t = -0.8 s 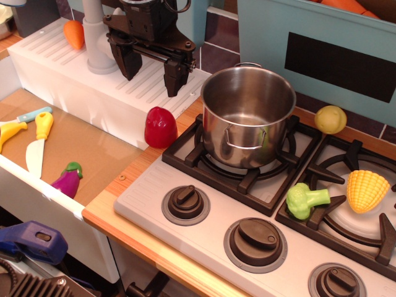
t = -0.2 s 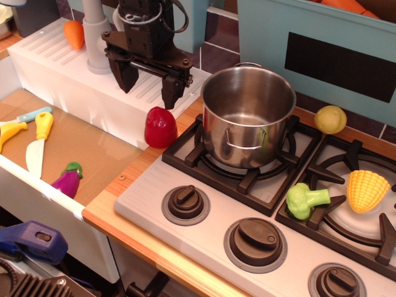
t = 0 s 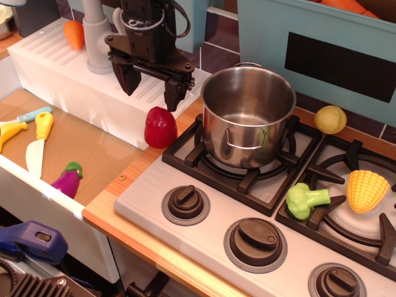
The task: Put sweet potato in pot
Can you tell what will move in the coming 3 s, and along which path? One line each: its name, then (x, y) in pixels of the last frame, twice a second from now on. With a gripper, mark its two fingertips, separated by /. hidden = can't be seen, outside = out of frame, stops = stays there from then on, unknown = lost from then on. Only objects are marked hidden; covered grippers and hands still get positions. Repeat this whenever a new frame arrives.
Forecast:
dark red toy sweet potato: (160, 128) (160, 128) (160, 128) (160, 129) (162, 99) (174, 64) (224, 35)
black robot gripper: (129, 95)/(171, 111) (136, 112)/(176, 126) (137, 125)/(174, 138) (139, 132)/(173, 143) (141, 101)/(177, 115) (151, 64)/(191, 81) (200, 36)/(245, 52)

